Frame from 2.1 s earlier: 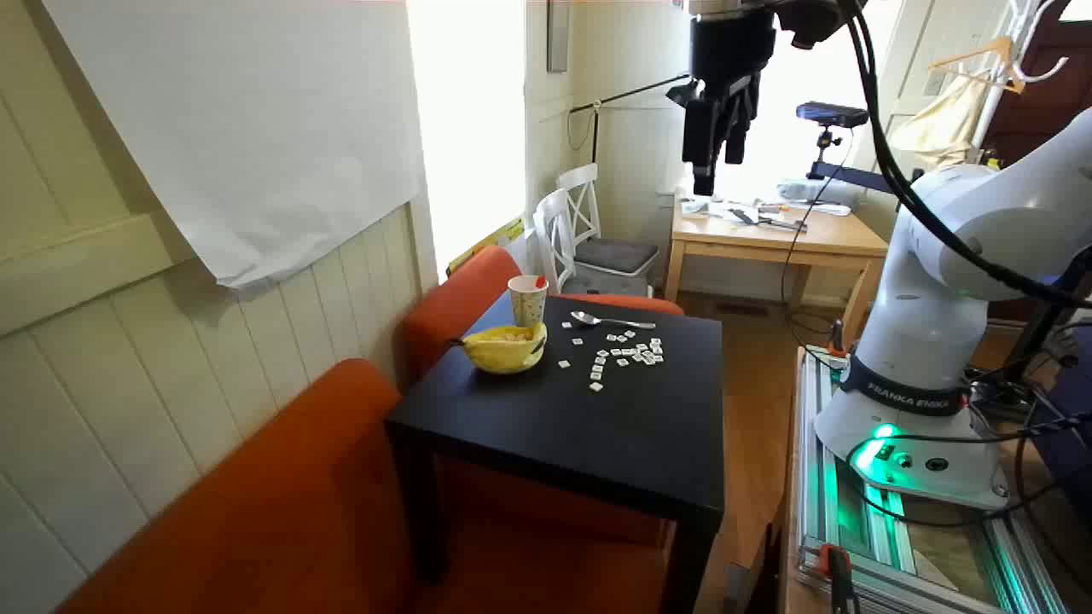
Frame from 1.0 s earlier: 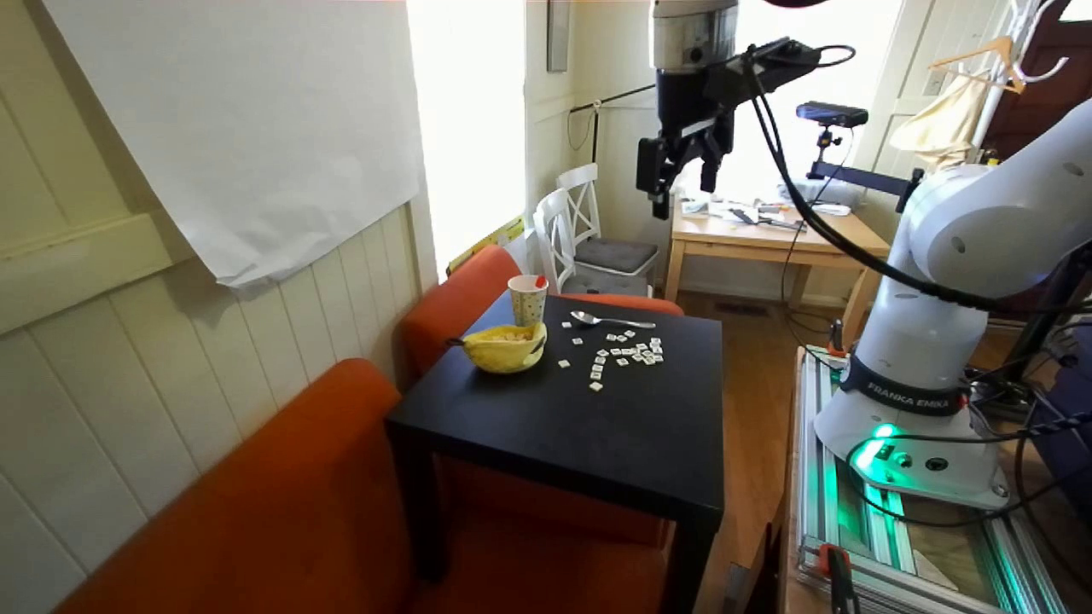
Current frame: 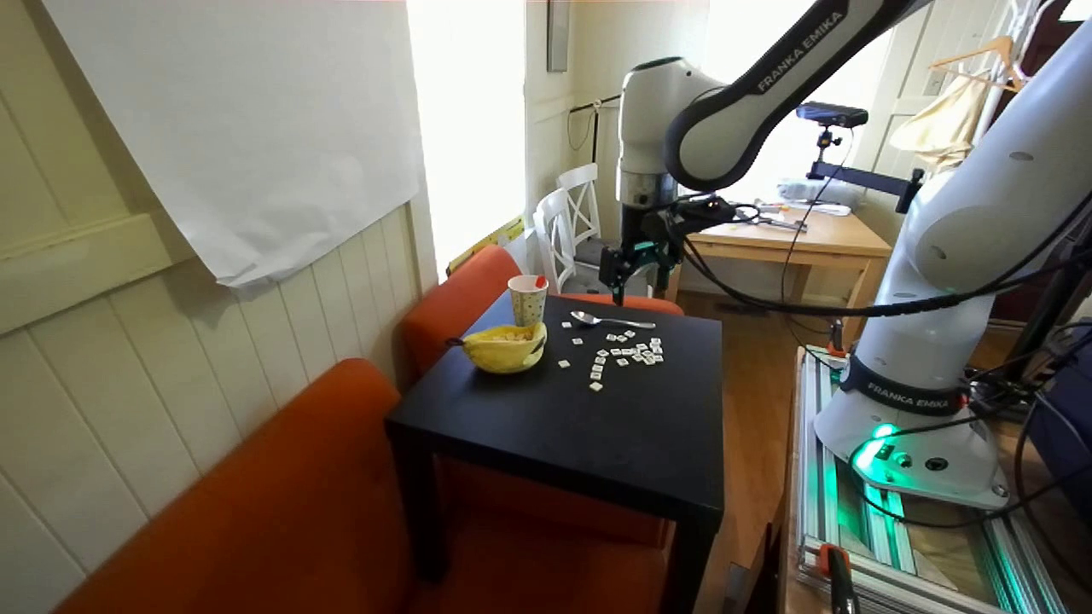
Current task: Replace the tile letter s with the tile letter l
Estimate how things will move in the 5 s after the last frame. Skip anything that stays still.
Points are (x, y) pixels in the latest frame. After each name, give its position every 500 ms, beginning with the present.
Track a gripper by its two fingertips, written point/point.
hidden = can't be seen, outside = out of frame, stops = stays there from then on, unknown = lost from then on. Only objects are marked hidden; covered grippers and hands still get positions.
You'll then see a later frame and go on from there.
gripper: (659, 287)/(619, 302) (659, 293)/(619, 307) (644, 296)/(618, 307) (618, 318)/(612, 321) (608, 335)/(608, 335) (606, 343)/(605, 343) (606, 350)/(606, 350) (604, 351)/(604, 351) (602, 346)/(601, 346) (597, 339)/(597, 339) (592, 337)/(592, 337)

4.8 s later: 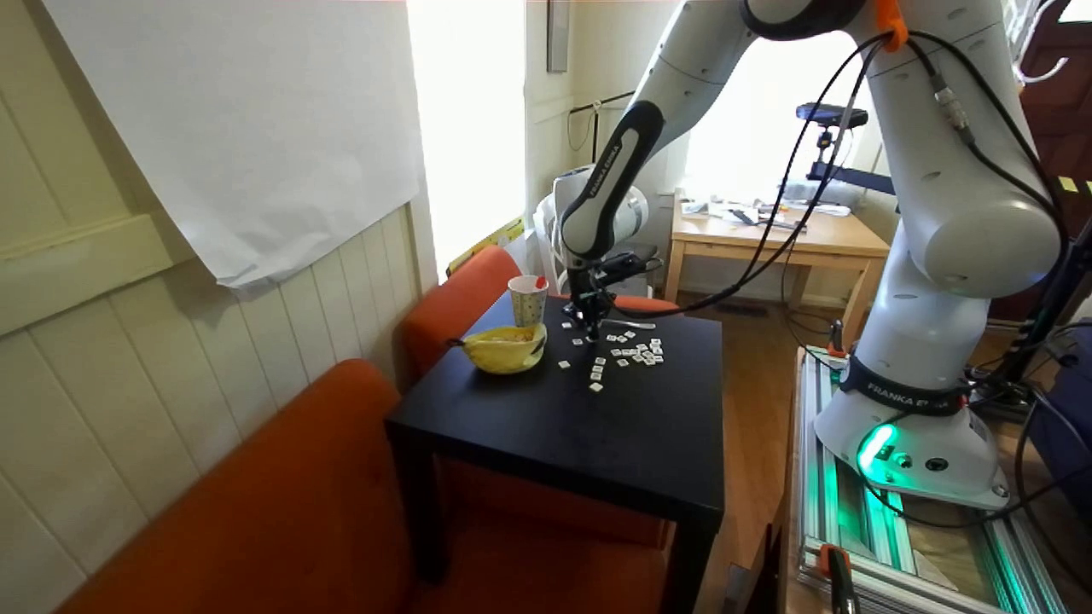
white letter tile: (633, 351) (633, 351) (633, 351) (633, 351) (633, 351) (633, 351) (633, 351) (632, 351) (629, 351) (620, 351) (605, 351)
gripper: (594, 337)/(594, 337) (592, 326)/(592, 326) (620, 316)/(620, 316) (651, 330)/(650, 330) (646, 335)/(645, 335) (639, 344)/(639, 344) (634, 350)/(634, 350) (632, 349)/(631, 349) (629, 348)/(628, 348) (619, 343)/(619, 343) (604, 342)/(604, 342)

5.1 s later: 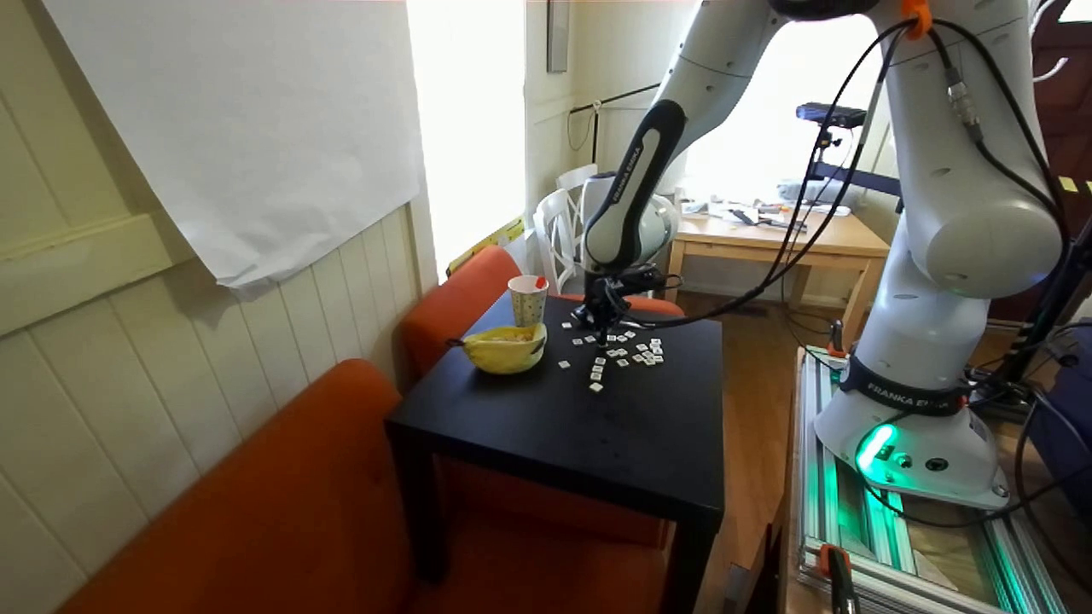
gripper: (602, 342)/(601, 342) (594, 349)/(594, 349) (598, 351)/(597, 351) (598, 350)/(598, 350) (598, 344)/(598, 343) (612, 327)/(611, 327) (610, 298)/(609, 298) (591, 291)/(591, 291) (590, 291)/(590, 292) (598, 292)/(598, 292) (597, 313)/(597, 313)

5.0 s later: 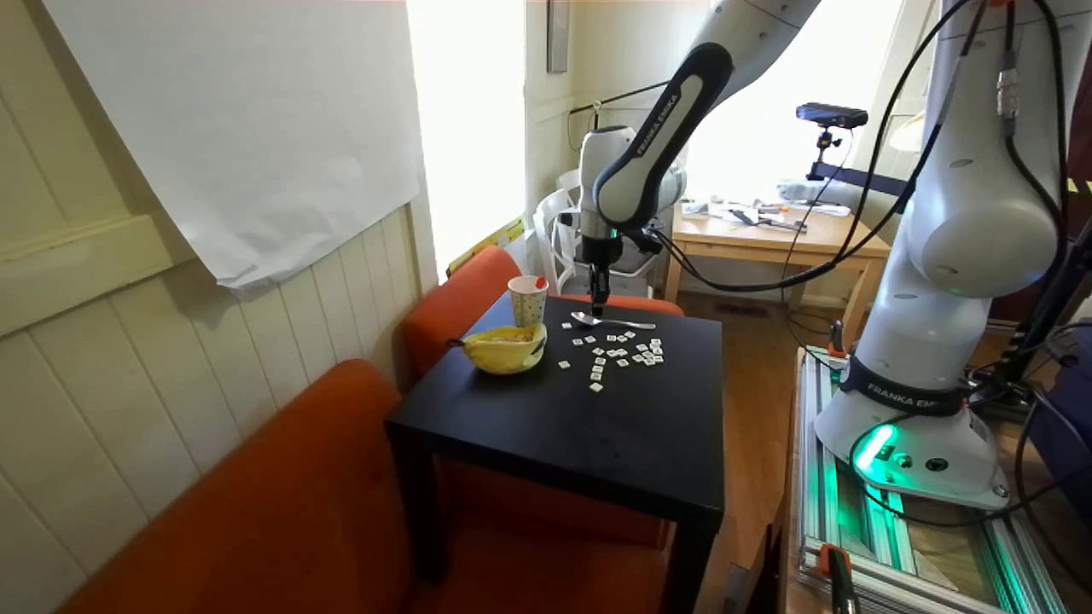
gripper: (597, 313)/(597, 313) (595, 324)/(596, 324) (599, 331)/(599, 331) (602, 341)/(602, 341) (600, 346)/(601, 346) stops

